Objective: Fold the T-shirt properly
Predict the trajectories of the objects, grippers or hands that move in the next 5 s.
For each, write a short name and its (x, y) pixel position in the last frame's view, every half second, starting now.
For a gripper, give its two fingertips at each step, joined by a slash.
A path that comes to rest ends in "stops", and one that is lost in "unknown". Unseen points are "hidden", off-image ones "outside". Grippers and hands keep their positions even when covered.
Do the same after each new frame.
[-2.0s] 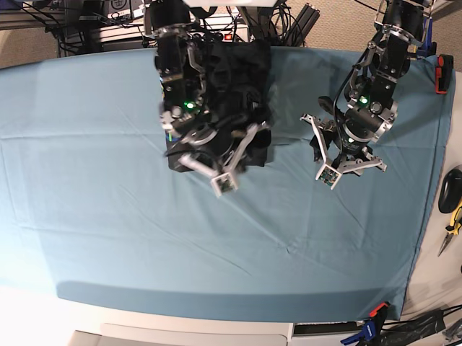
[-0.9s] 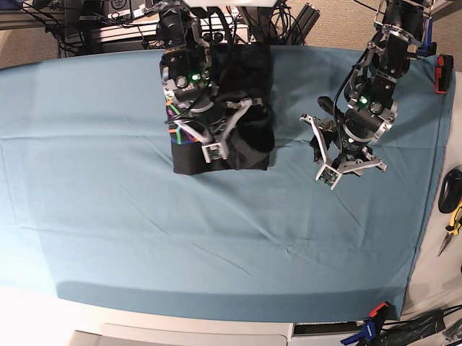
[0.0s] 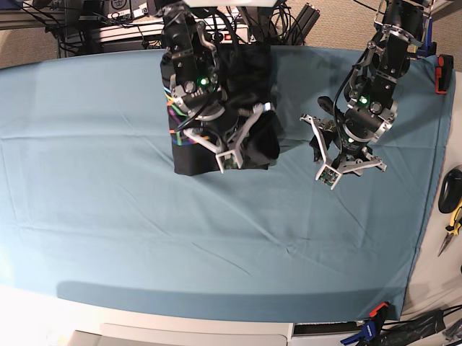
robot's left gripper: (337, 176)/(320, 166) (335, 175)/(318, 165) (335, 175)/(318, 165) (334, 175)/(318, 165) (334, 175)/(318, 165) (334, 175)/(318, 165) (334, 175)/(317, 165) (335, 166)/(318, 156) (333, 158)/(317, 148) stops
robot's right gripper: (248, 136)/(248, 136) (259, 143)/(259, 143) (280, 163)/(279, 163) (220, 105)/(220, 106) (213, 80)/(213, 80) (242, 67)/(241, 67) (269, 51)/(268, 52) (227, 150)/(202, 160) (190, 153)/(170, 149) (195, 168)/(176, 163) (206, 163)/(196, 160)

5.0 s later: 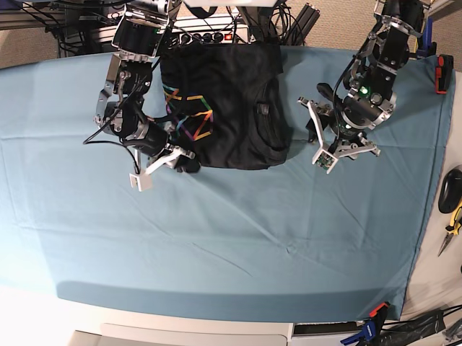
black T-shirt with colorful print: (224, 107) (224, 107) (224, 107) (224, 107) (224, 107) (224, 107) (224, 107) (224, 107) (228, 108) (234, 110) (240, 111)
robot's left gripper: (331, 157)/(315, 147) (371, 160)/(355, 154) (328, 81)/(315, 74) (296, 65)/(284, 57) (293, 78)/(280, 70) (271, 65)/(258, 57) (263, 71)/(250, 61) (268, 71)/(254, 60) (257, 61)/(254, 59) (267, 79)/(264, 76) (298, 116)/(295, 114)
robot's right gripper: (206, 163)/(196, 160) (200, 158)/(197, 158) (199, 158)/(196, 158) (199, 159)/(195, 158) (199, 159)/(196, 158) (199, 159)/(195, 158) (199, 159)/(196, 158) (199, 158)/(196, 158) (199, 159)/(196, 158) (198, 154)/(195, 154) (190, 126)/(186, 126)

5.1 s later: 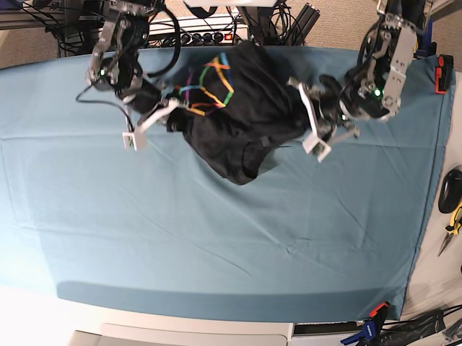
black T-shirt with colorful print: (241, 112) (242, 116) (242, 121) (242, 124) (241, 126) (255, 136) (261, 141) stops
robot's left gripper: (298, 126)/(295, 124) (296, 149)/(293, 146) (291, 167)/(287, 165) (290, 163)/(287, 161) (303, 172)/(289, 162) (339, 196)/(323, 186) (364, 211)/(349, 202) (422, 171)/(408, 162) (402, 58)/(388, 46) outside outside
robot's right gripper: (192, 120)/(189, 120) (213, 109)/(209, 109) (218, 102)/(215, 102) (193, 108)/(190, 108) (185, 117)/(178, 117) (164, 165)/(154, 166) (158, 162)/(147, 163) (92, 117)/(81, 117) (73, 47)/(61, 51) (87, 29)/(75, 33) (135, 14)/(128, 12)

